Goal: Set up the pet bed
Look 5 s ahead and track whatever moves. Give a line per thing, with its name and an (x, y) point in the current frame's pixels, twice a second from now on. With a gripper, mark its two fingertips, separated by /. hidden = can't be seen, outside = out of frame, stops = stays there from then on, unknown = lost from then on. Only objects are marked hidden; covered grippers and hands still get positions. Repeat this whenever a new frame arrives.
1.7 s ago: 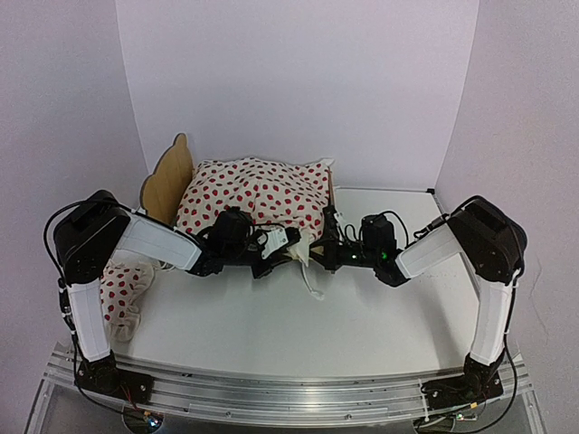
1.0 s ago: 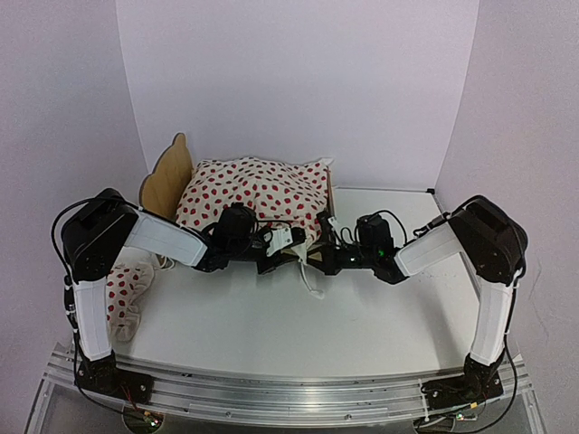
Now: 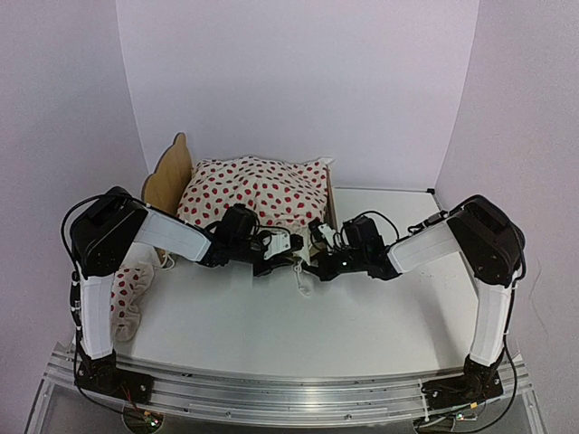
robot's left gripper: (290, 256)/(291, 263) (295, 251)/(296, 257) (298, 240)/(299, 244) (293, 245)/(294, 251) (294, 248)/(295, 249) (292, 246)/(292, 246) (291, 242)/(291, 243) (284, 265)/(284, 265) (291, 301)/(291, 302) (299, 307)/(299, 309) (297, 295)/(291, 313)
robot's right gripper: (304, 265)/(304, 265) (308, 252)/(308, 252) (306, 246)/(306, 246) (299, 250)/(299, 250) (299, 250)/(302, 248) (297, 287)/(312, 276) (314, 277)/(314, 277) (352, 212)/(352, 212) (349, 207)/(349, 207) (359, 218)/(359, 218) (366, 273)/(366, 273)

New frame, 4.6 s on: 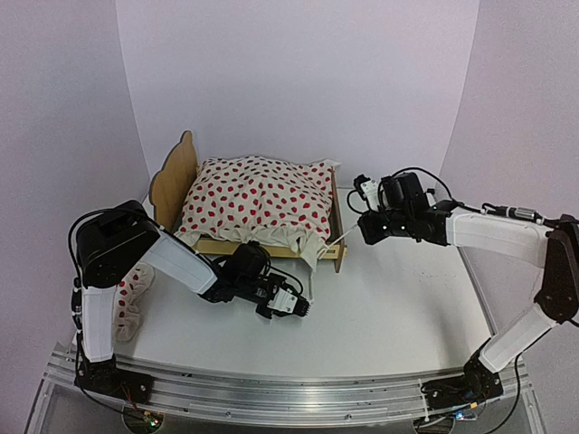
wooden pet bed frame: (246, 208) (246, 208) (246, 208) (247, 208) (256, 208) (291, 217) stops
large strawberry-print mattress with ties: (259, 203) (259, 203) (259, 203) (259, 203) (266, 204) (297, 214) (301, 215) stops
robot's left gripper: (304, 301)/(300, 313) (289, 290)/(284, 308) (227, 231)/(236, 258) (180, 213)/(197, 230) (191, 218)/(205, 236) (216, 212)/(226, 230) (241, 234)/(249, 256) (249, 242)/(249, 243) (239, 233)/(240, 233) (235, 232)/(235, 232) (236, 230)/(240, 251)
robot's right gripper: (361, 223)/(361, 223) (367, 291)/(376, 292) (358, 235)/(380, 241) (339, 236)/(351, 238) (348, 234)/(356, 235) (388, 247)/(402, 248) (379, 232)/(395, 234) (366, 258)/(378, 262) (387, 254)/(387, 254) (394, 242)/(396, 243) (389, 220)/(406, 224)

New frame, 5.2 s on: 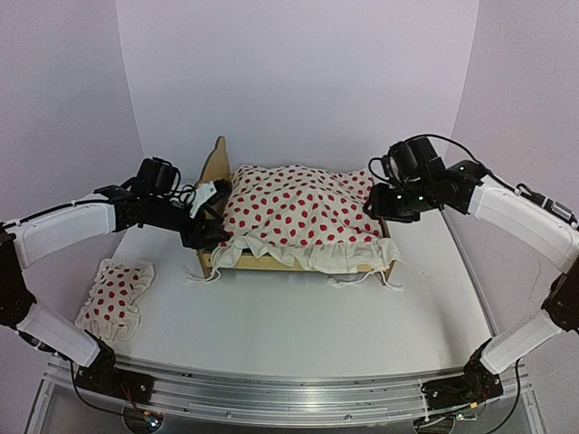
robot's left gripper: (222, 222)/(229, 238) (174, 268)/(181, 283) (178, 255)/(180, 273) (186, 268)/(184, 274) (170, 260)/(170, 260) (190, 209)/(190, 210) (233, 238)/(233, 239) (239, 249)/(236, 264) (181, 262)/(180, 284) (180, 277)/(181, 293) (183, 279)/(183, 280)
robot's right gripper: (364, 210)/(382, 212) (239, 267)/(253, 261) (233, 269)/(247, 263) (239, 269)/(253, 261) (241, 259)/(257, 250) (236, 233)/(254, 226) (250, 232)/(267, 234) (237, 260)/(252, 268) (252, 270)/(269, 275) (255, 266)/(273, 270) (256, 263)/(274, 266)

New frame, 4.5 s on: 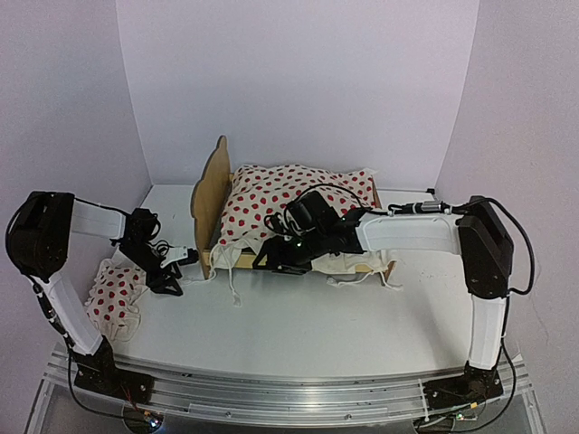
robot's left gripper: (180, 277)/(181, 293) (184, 279)/(184, 280) (180, 236)/(180, 236) (208, 205)/(208, 205) (211, 195)/(211, 196) (211, 193)/(212, 193) (212, 217)/(215, 232) (220, 226)/(229, 234) (229, 222)/(243, 225) (239, 236)/(240, 237) (235, 202)/(236, 202)
robot's right gripper: (255, 267)/(273, 270) (256, 263)/(274, 266) (238, 220)/(254, 230) (215, 232)/(230, 225) (218, 236)/(227, 229) (222, 211)/(222, 211) (250, 211)/(250, 211) (248, 219)/(248, 219) (248, 236)/(248, 236) (248, 236)/(248, 236) (247, 241)/(254, 235)

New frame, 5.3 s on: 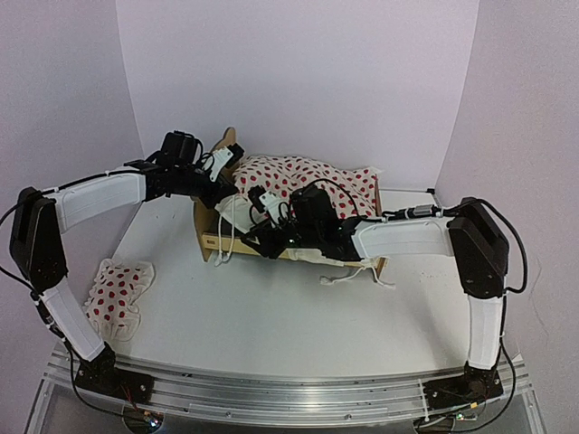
robot's right gripper: (243, 240)/(251, 233) (232, 239)/(240, 235) (236, 232)/(236, 232) (225, 198)/(225, 198) (229, 210)/(229, 210) (238, 230)/(238, 230) (239, 212)/(239, 212) (237, 198)/(237, 198) (238, 200)/(238, 200) (241, 213)/(241, 213) (243, 225)/(243, 225)

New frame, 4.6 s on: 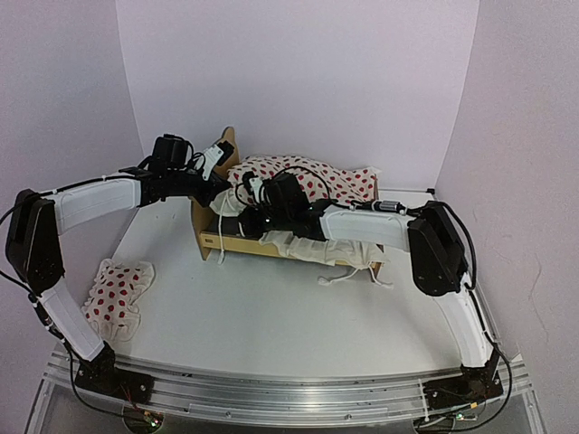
wooden pet bed frame: (286, 209) (286, 209) (286, 210) (287, 216) (286, 227) stops
large strawberry-print mattress with ties: (302, 206) (302, 207) (302, 208) (303, 215) (305, 227) (305, 228) (305, 229) (304, 229) (304, 229) (303, 229) (301, 224)
robot's left gripper: (227, 185)/(227, 185) (227, 185)/(227, 185) (227, 191)/(228, 191) (227, 209)/(227, 210) (228, 219)/(228, 219) (225, 230)/(225, 230) (225, 223)/(229, 230) (231, 209)/(232, 236) (248, 250)/(244, 271) (248, 258)/(245, 270) (255, 273)/(255, 274)
robot's right gripper: (241, 219)/(241, 219) (246, 228)/(246, 228) (249, 236)/(250, 235) (263, 245)/(269, 242) (269, 257)/(280, 251) (242, 262)/(256, 254) (233, 267)/(246, 260) (255, 277)/(268, 267) (271, 299)/(284, 289) (269, 298)/(283, 289) (271, 290)/(284, 284)

